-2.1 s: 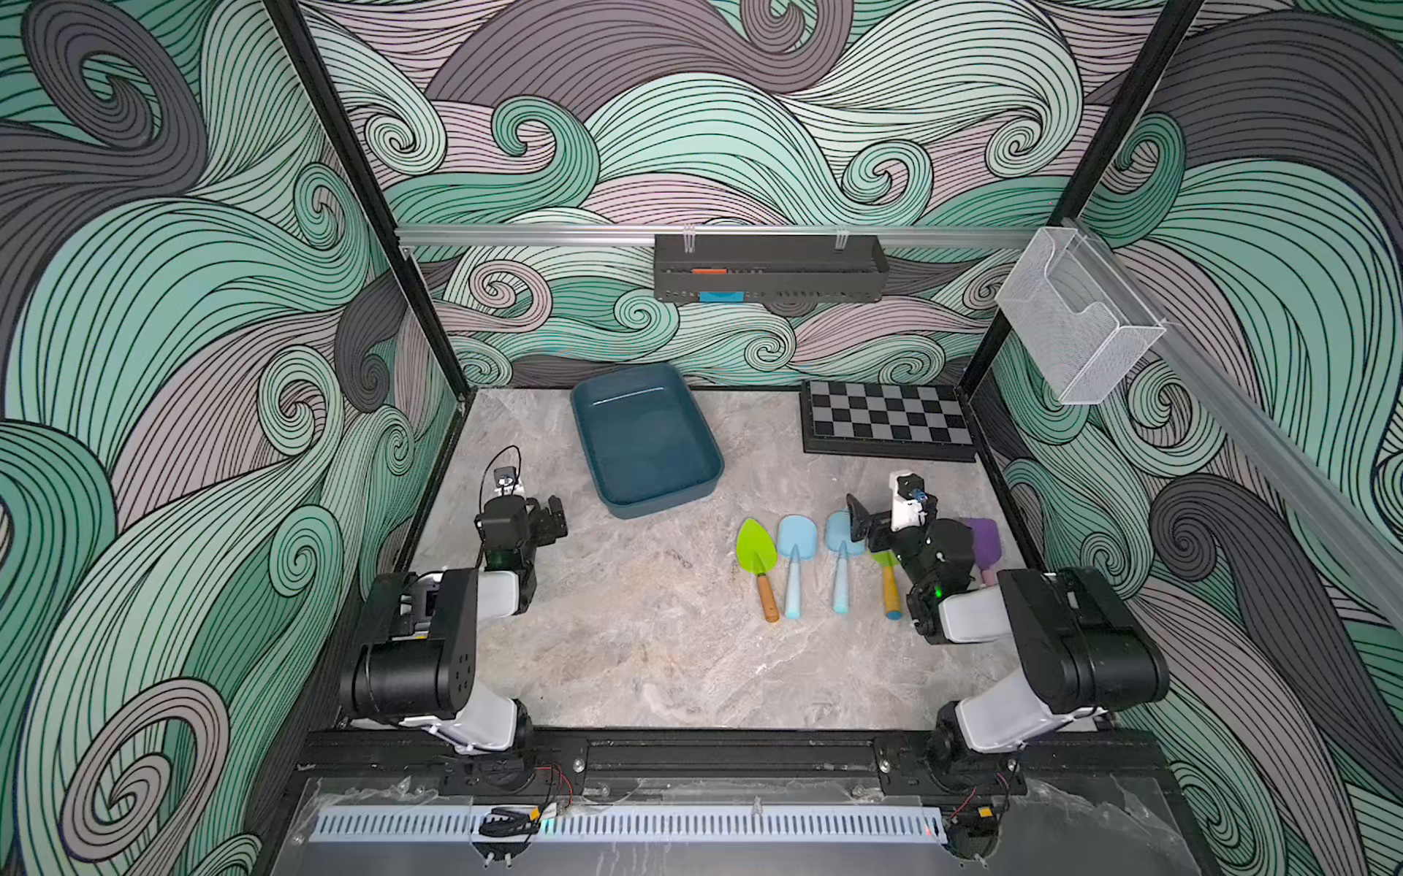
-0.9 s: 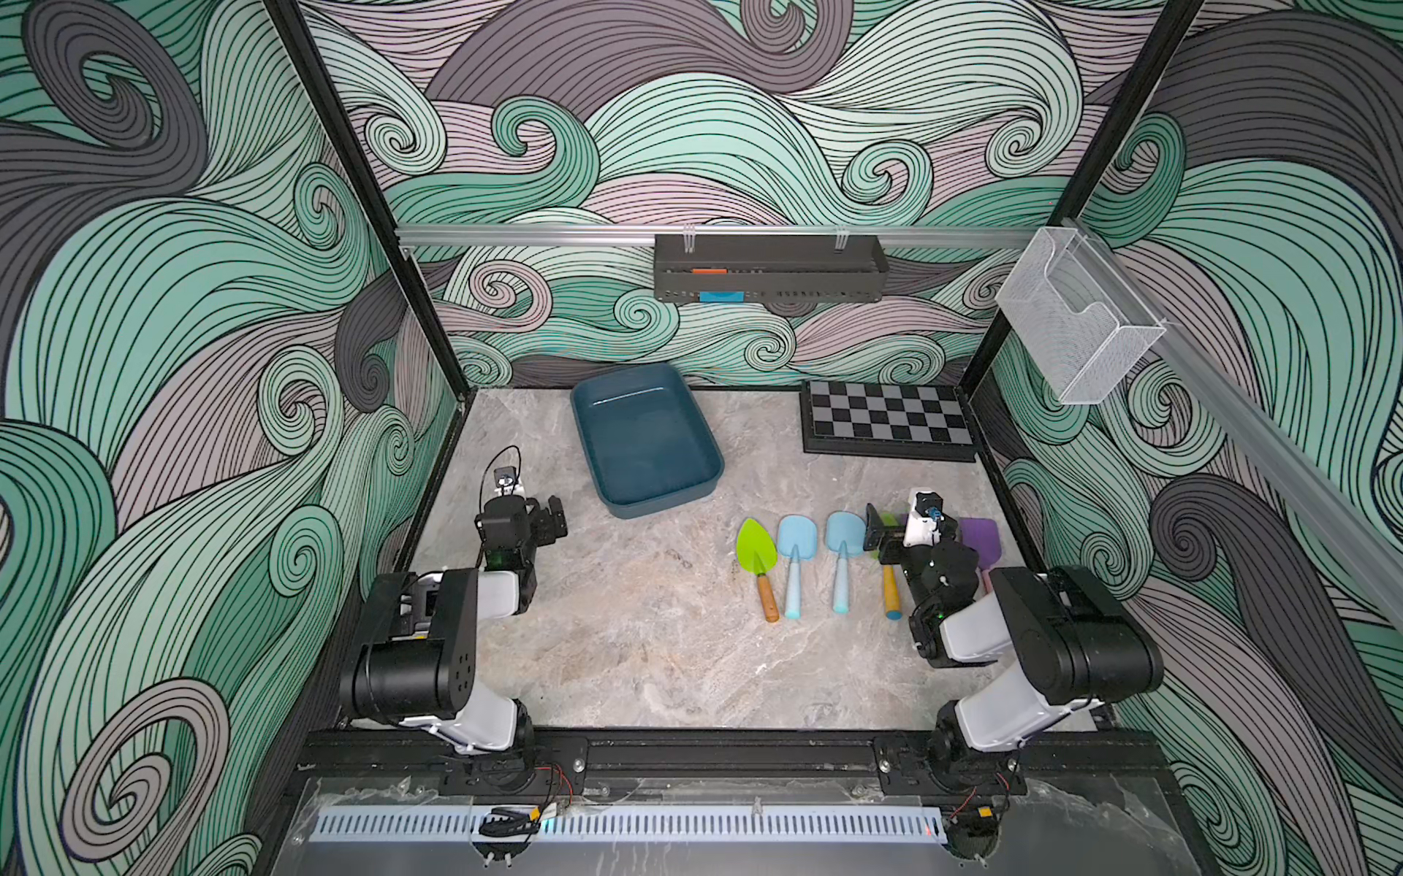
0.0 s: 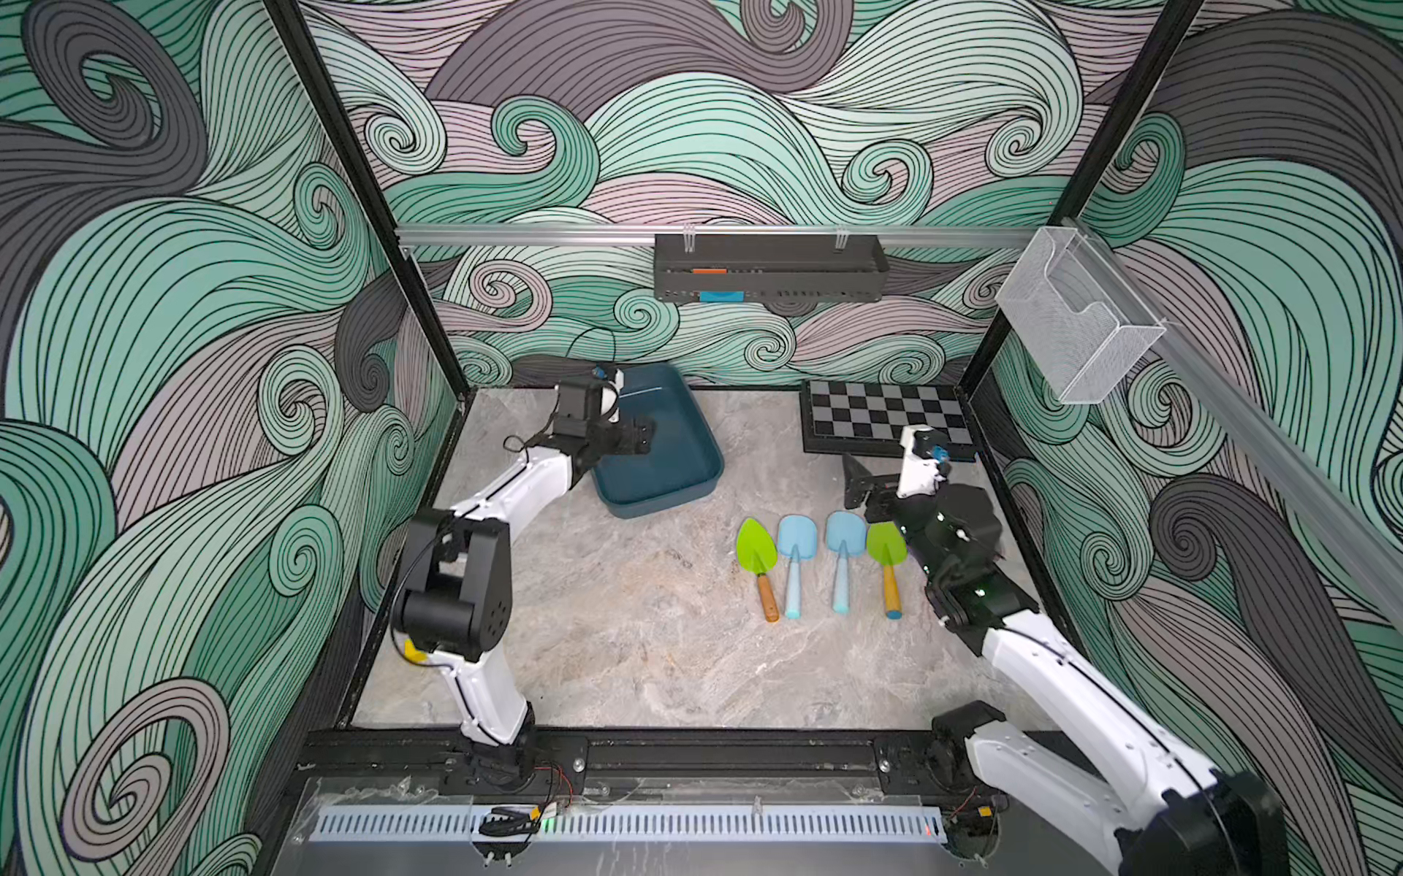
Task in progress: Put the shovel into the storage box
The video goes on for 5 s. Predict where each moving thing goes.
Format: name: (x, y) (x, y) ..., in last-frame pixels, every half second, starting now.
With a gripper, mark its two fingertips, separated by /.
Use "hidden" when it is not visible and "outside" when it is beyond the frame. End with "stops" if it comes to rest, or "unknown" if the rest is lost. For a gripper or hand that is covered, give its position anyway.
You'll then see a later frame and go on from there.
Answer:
dark teal storage box: (647, 440) (647, 440) (664, 477) (664, 499) (664, 504) (661, 504) (649, 506) stops
green shovel with wooden handle: (758, 561) (758, 561) (758, 561) (758, 561) (758, 561) (757, 562) (753, 563) (760, 541) (743, 536) (736, 532) (697, 496)
left gripper: (651, 447)/(653, 425) (673, 486)/(680, 466) (677, 539)/(686, 521) (668, 566)/(677, 547) (665, 560)/(673, 540) (666, 559)/(675, 539) (668, 560)/(677, 540) (691, 555)/(697, 533) (723, 534)/(728, 513) (719, 523)/(721, 512) (685, 482)/(687, 472)
right gripper: (846, 458)/(877, 456) (752, 539)/(769, 521) (743, 556)/(765, 541) (749, 576)/(771, 563) (756, 598)/(778, 586) (758, 597)/(776, 589) (765, 591)/(776, 584) (775, 578)/(786, 572) (760, 578)/(771, 572) stops

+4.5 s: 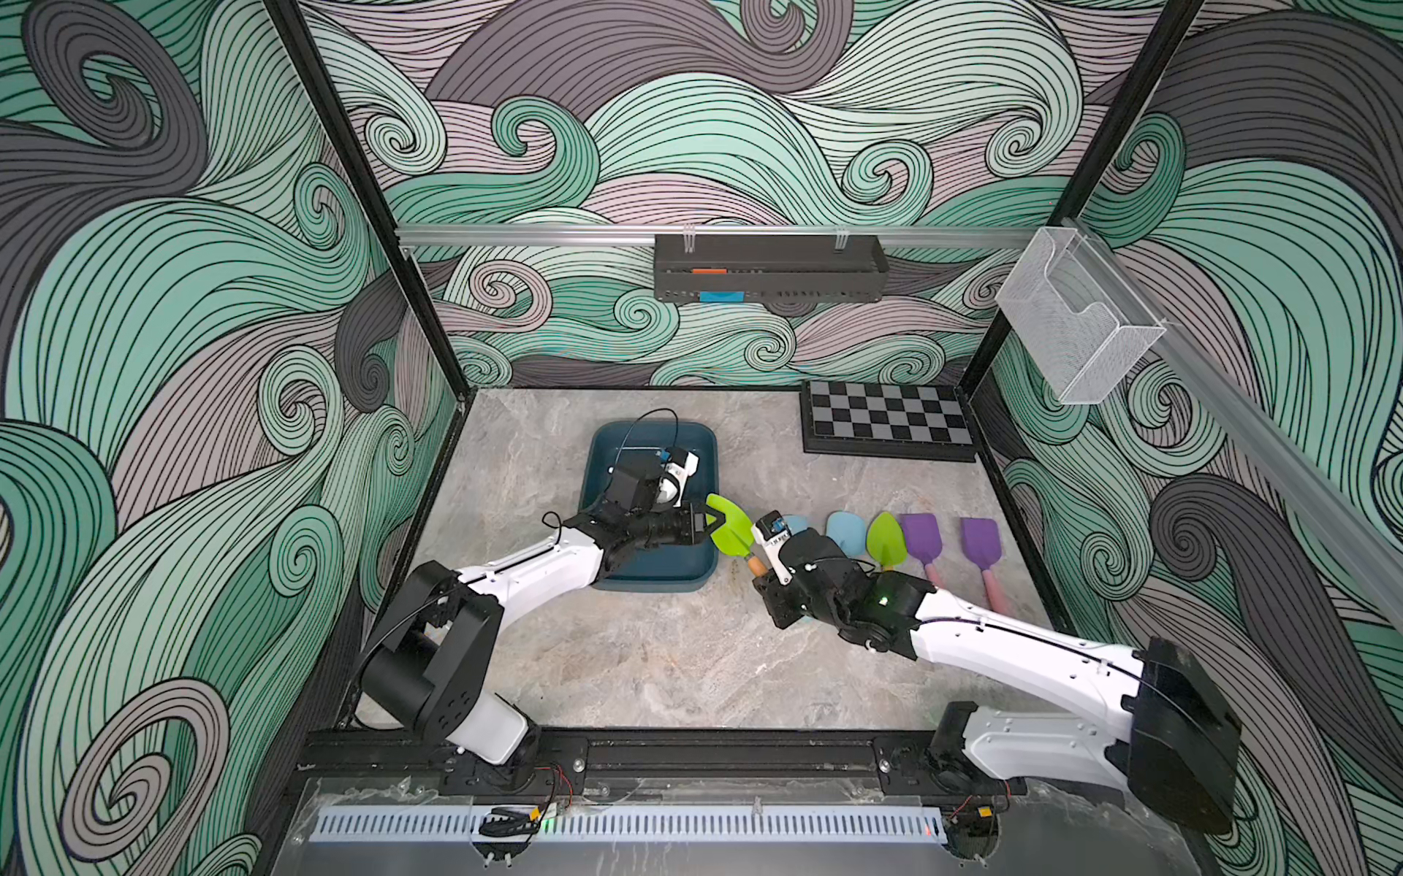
dark teal storage box: (649, 506) (648, 506) (647, 506) (650, 507) (667, 510) (680, 510) stops
green shovel with wooden handle: (739, 534) (700, 498) (669, 471) (687, 500) (712, 514) (721, 520) stops
light blue shovel: (796, 554) (796, 554) (796, 554) (796, 554) (796, 554) (796, 554) (793, 554) (787, 552) (788, 526) (784, 507) (776, 504)
left gripper: (721, 526)/(723, 515) (687, 485)/(689, 475) (660, 453)/(662, 444) (679, 480)/(683, 472) (705, 494)/(710, 485) (720, 496)/(725, 487) (711, 490)/(718, 479) (700, 489)/(708, 471) (713, 490)/(720, 467) (737, 489)/(741, 469) (752, 490)/(755, 476)
right gripper: (756, 580)/(767, 574) (757, 580)/(774, 571) (761, 582)/(783, 571) (776, 592)/(798, 581) (783, 594)/(805, 583) (786, 597)/(807, 586) (790, 598)/(808, 588) (791, 591)/(803, 585) (796, 570)/(807, 565) (791, 556)/(802, 552) (783, 556)/(794, 552)

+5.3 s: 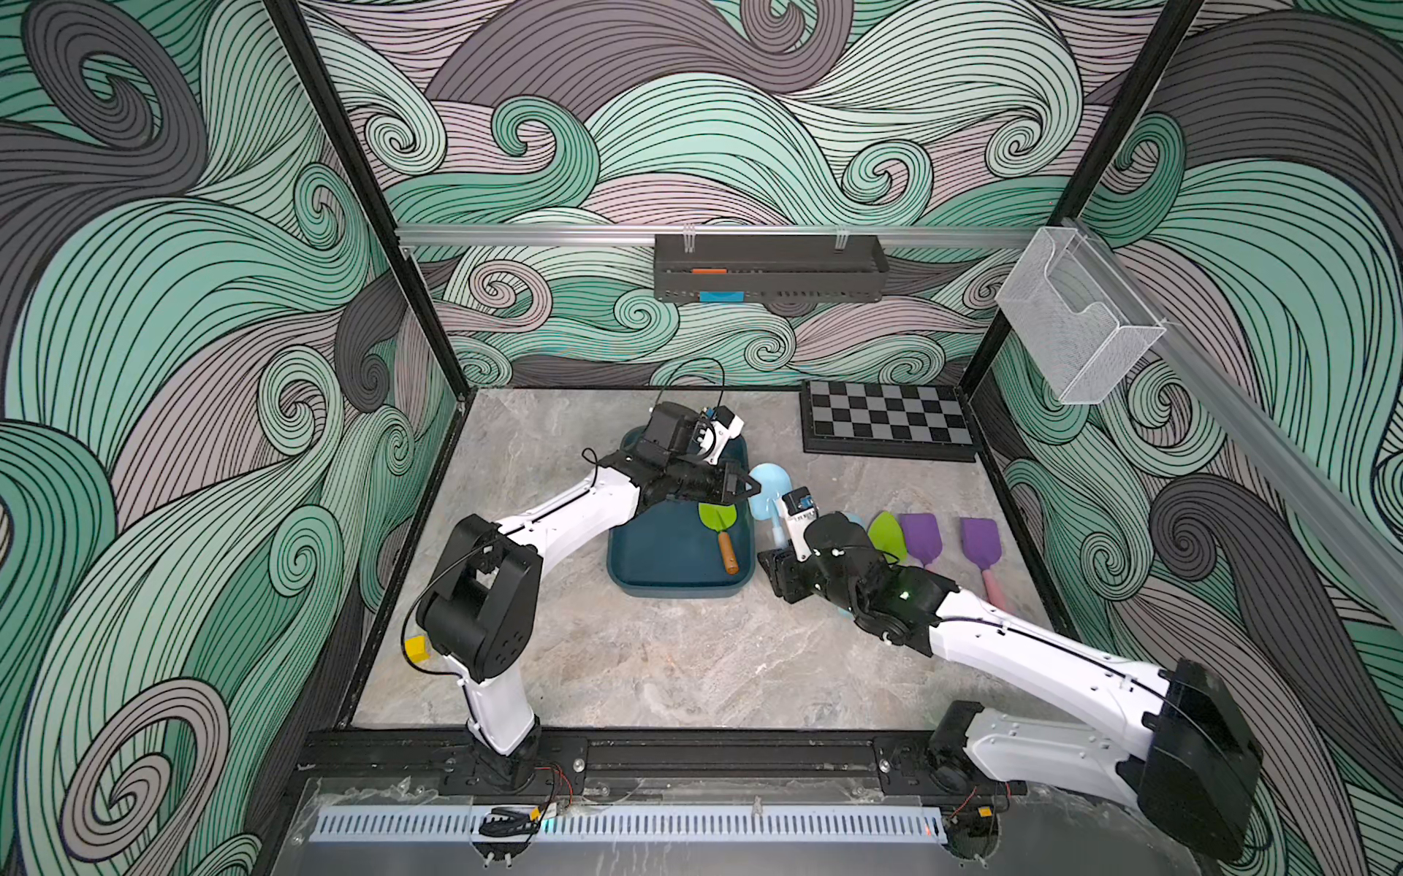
light blue shovel: (772, 506) (720, 489) (683, 488) (686, 517) stops
light blue shovel: (844, 552) (844, 552) (844, 552) (844, 552) (844, 552) (844, 552) (840, 549) (814, 521) (779, 505) (761, 502) (759, 502)
left gripper: (758, 491)/(761, 482) (706, 471)/(709, 463) (670, 468)/(674, 459) (672, 494)/(677, 485) (671, 503)/(679, 490) (674, 485)/(683, 468) (680, 486)/(688, 467) (707, 495)/(714, 474) (736, 497)/(741, 476) (758, 496)/(760, 483) (757, 491)/(759, 483)
right gripper: (761, 558)/(787, 547) (781, 564)/(806, 554) (798, 574)/(823, 565) (802, 576)/(826, 567) (808, 574)/(832, 565) (822, 575)/(846, 570) (831, 577)/(846, 575) (814, 559)/(825, 555) (785, 550)/(796, 545) (769, 553)/(780, 548) (764, 552)/(786, 544)

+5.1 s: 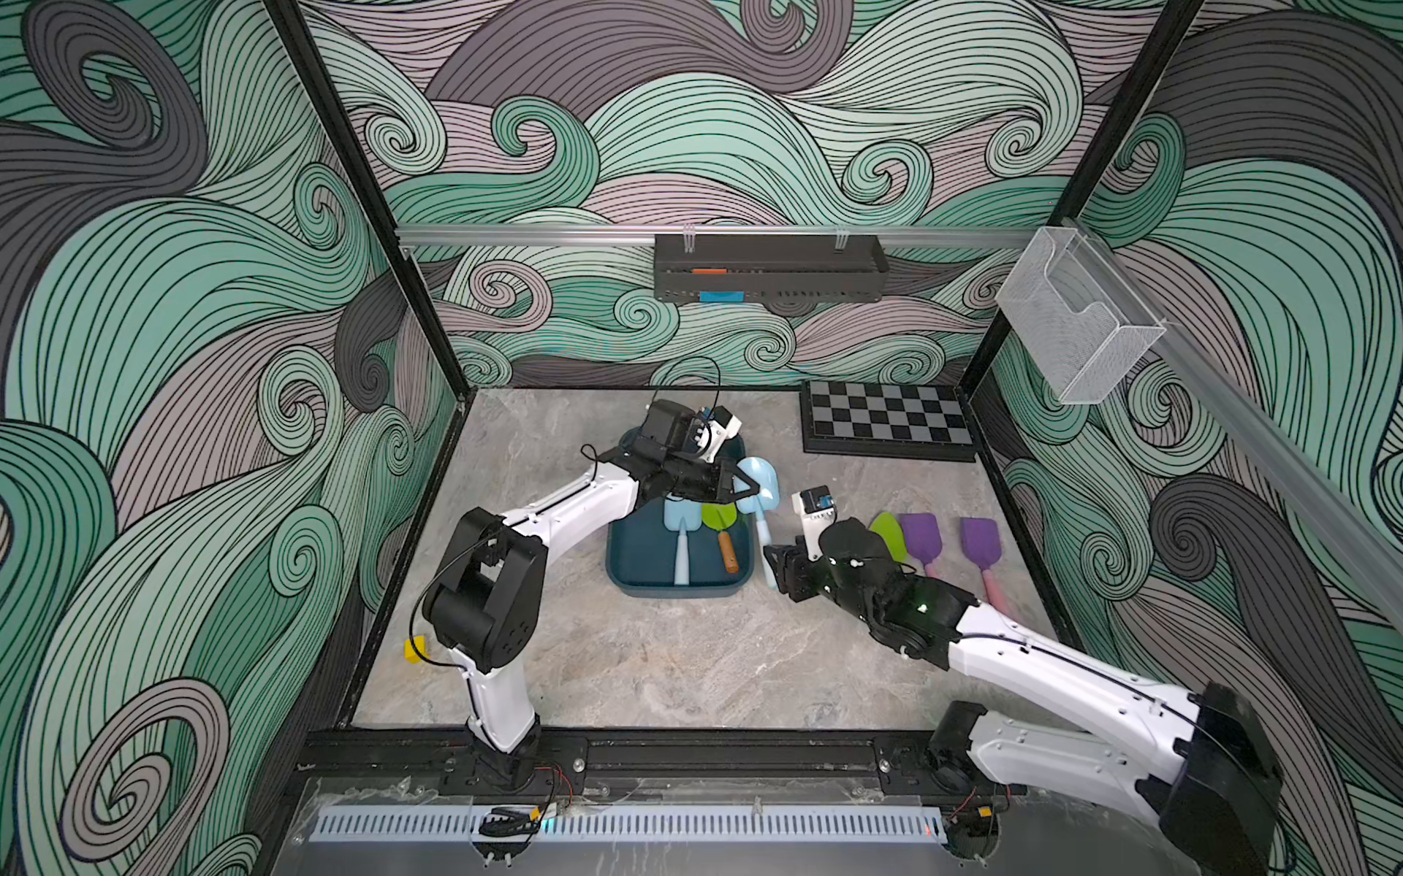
light blue shovel: (758, 502) (671, 473) (657, 509) (650, 524) stops
green shovel with yellow handle: (888, 558) (888, 558) (888, 558) (888, 558) (888, 558) (888, 558) (886, 558) (884, 558) (866, 554) (799, 531) (736, 509)
left gripper: (756, 491)/(758, 482) (666, 460)/(669, 451) (654, 490)/(659, 481) (648, 503)/(658, 490) (646, 494)/(659, 481) (652, 486)/(666, 470) (659, 491)/(670, 473) (665, 505)/(676, 486) (674, 504)/(683, 484) (703, 504)/(709, 484) (730, 502)/(734, 483)
right gripper: (763, 552)/(787, 543) (783, 565)/(807, 558) (783, 570)/(807, 563) (790, 570)/(815, 563) (812, 563)/(836, 557) (844, 565)/(868, 558) (867, 576)/(891, 572) (869, 587)/(890, 587) (859, 586)/(872, 585) (802, 571)/(814, 567) (750, 557)/(762, 550)

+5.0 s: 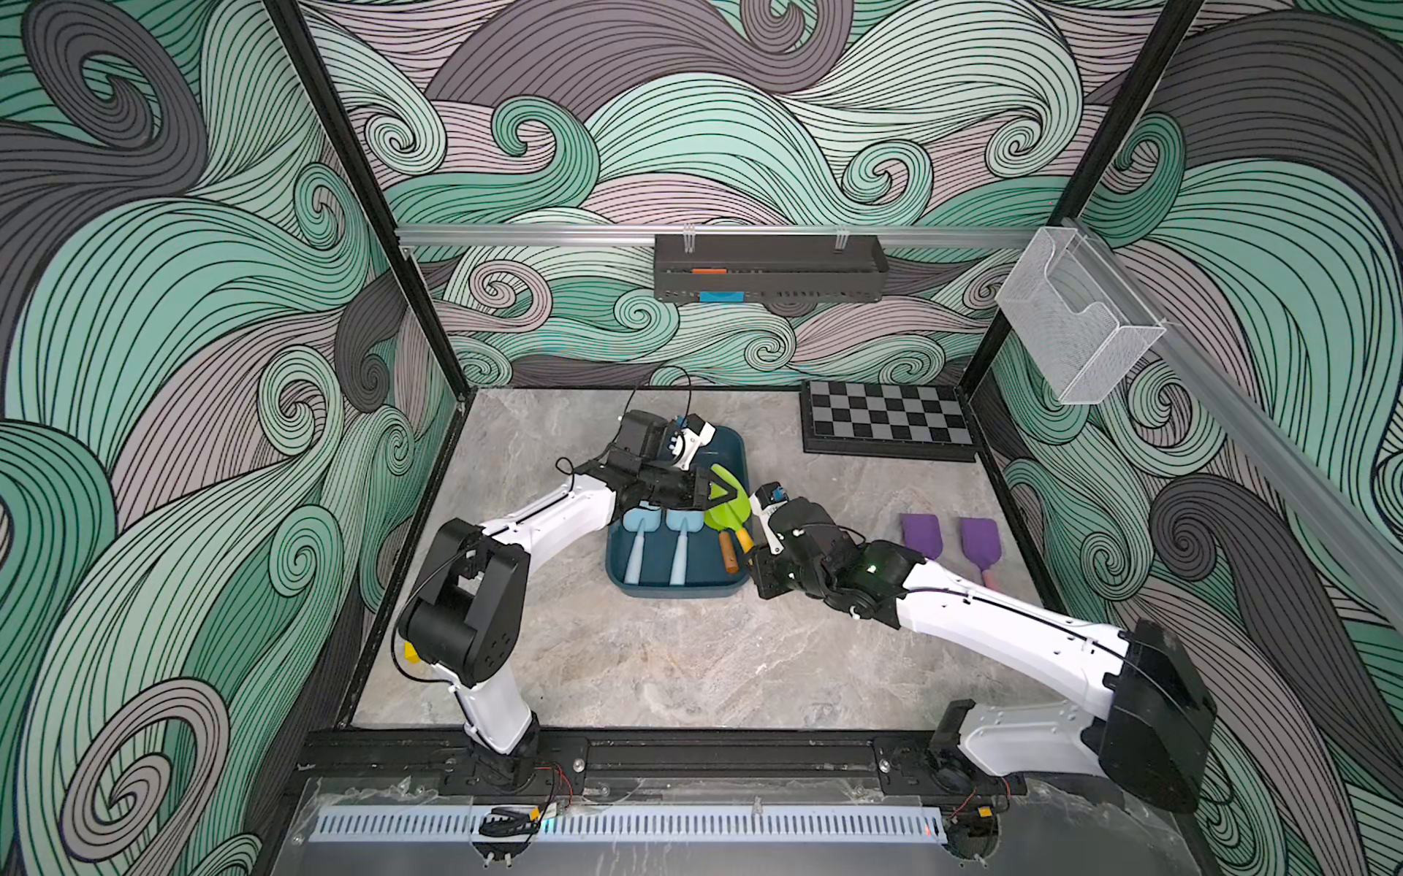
green shovel with yellow handle: (737, 510) (735, 497) (700, 470) (717, 506) (721, 520) stops
purple shovel with pink handle: (927, 554) (927, 554) (927, 554) (927, 554) hidden (927, 554) (927, 554) (927, 556) (921, 555) (856, 525) (799, 513)
left gripper: (730, 504)/(734, 484) (730, 480)/(733, 469) (698, 452)/(700, 443) (716, 486)/(721, 477) (723, 497)/(728, 487) (703, 482)/(717, 467) (701, 498)/(714, 485) (695, 490)/(707, 472) (697, 486)/(708, 466) (730, 494)/(738, 473) (763, 502)/(768, 482)
right gripper: (750, 556)/(761, 550) (757, 564)/(779, 553) (814, 572)/(838, 566) (838, 561)/(863, 555) (866, 553)/(890, 549) (909, 563)/(933, 560) (919, 568)/(942, 574) (920, 572)/(936, 575) (913, 571)/(927, 573) (853, 547)/(865, 546) (801, 540)/(812, 537)

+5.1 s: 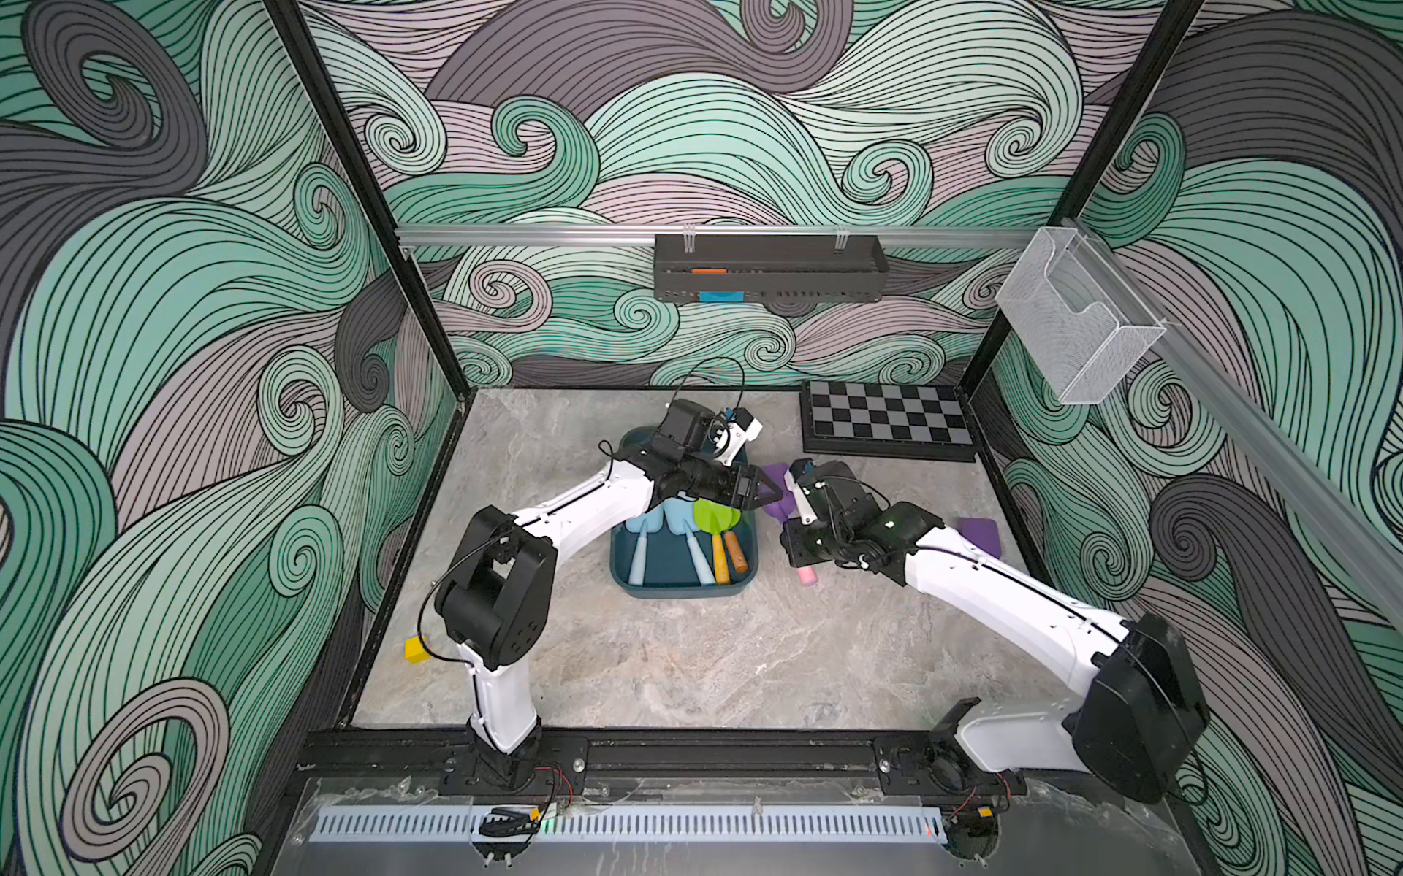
purple shovel with pink handle: (787, 512) (787, 515) (787, 512) (719, 475) (693, 506) (686, 519) stops
left gripper: (772, 504)/(776, 484) (783, 502)/(785, 493) (785, 499)/(787, 491) (715, 462)/(717, 453) (691, 491)/(695, 482) (682, 506)/(688, 497) (678, 507)/(687, 495) (671, 491)/(681, 475) stops
right gripper: (789, 541)/(800, 537) (785, 545)/(798, 541) (776, 543)/(800, 534) (805, 541)/(829, 532) (848, 547)/(873, 543) (862, 550)/(886, 545) (862, 553)/(886, 549) (886, 547)/(910, 544) (930, 546)/(955, 548) (965, 556)/(988, 565) (967, 563)/(986, 572)

